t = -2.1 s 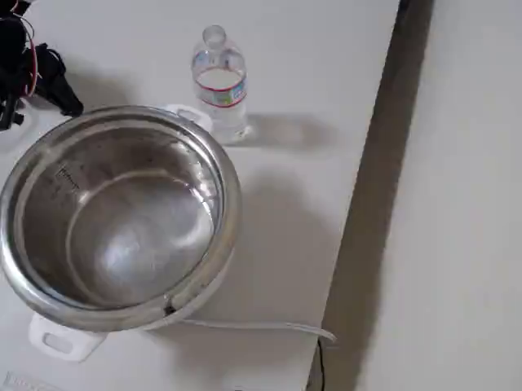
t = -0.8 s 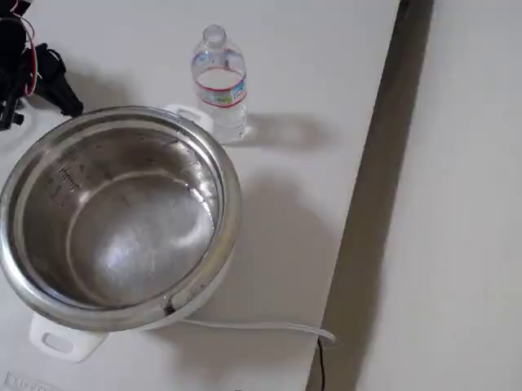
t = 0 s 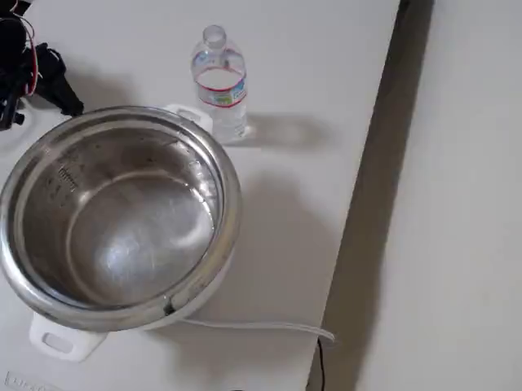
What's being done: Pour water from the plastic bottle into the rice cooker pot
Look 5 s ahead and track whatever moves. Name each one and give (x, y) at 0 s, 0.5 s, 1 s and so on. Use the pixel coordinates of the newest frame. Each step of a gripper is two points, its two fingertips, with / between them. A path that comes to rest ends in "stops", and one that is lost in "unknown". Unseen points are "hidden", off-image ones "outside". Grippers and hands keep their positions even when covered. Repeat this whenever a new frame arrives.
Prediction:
clear plastic water bottle: (221, 90) (221, 90) (221, 90) (221, 90) (221, 90) (222, 94) (224, 98) (206, 93) (175, 80) (145, 68) (142, 74)
black robot gripper: (74, 115)/(81, 109) (112, 82)/(119, 56) (145, 89)/(152, 52) (177, 106)/(184, 60) (208, 124)/(215, 68) (219, 123)/(223, 76) (230, 122)/(232, 85) (221, 103)/(218, 77) (199, 72)/(190, 60) (177, 40)/(162, 42) (170, 52)/(156, 52)

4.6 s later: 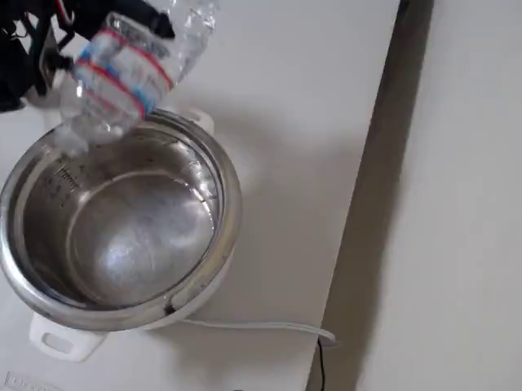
clear plastic water bottle: (139, 65) (143, 76) (147, 86) (141, 90) (135, 94) (133, 96) (134, 96) (134, 95) (155, 65) (176, 34) (197, 3)
black robot gripper: (172, 34)/(157, 38) (170, 57)/(156, 55) (168, 80)/(155, 72) (163, 82)/(152, 74) (159, 85)/(150, 76) (157, 88)/(149, 78) (156, 92)/(149, 80) (155, 93)/(148, 81) outside outside outside

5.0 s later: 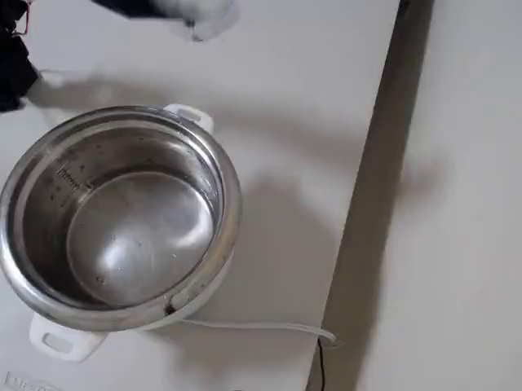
clear plastic water bottle: (197, 3) (208, 31) (218, 59) (228, 85) (236, 100) (234, 97) (231, 93) stops
black robot gripper: outside outside outside (238, 115)/(235, 81) (243, 139)/(244, 95) (228, 132)/(233, 82) (213, 124)/(222, 69) (182, 113)/(194, 54) (148, 100)/(162, 39) (115, 105)/(127, 64) (83, 115)/(92, 98)

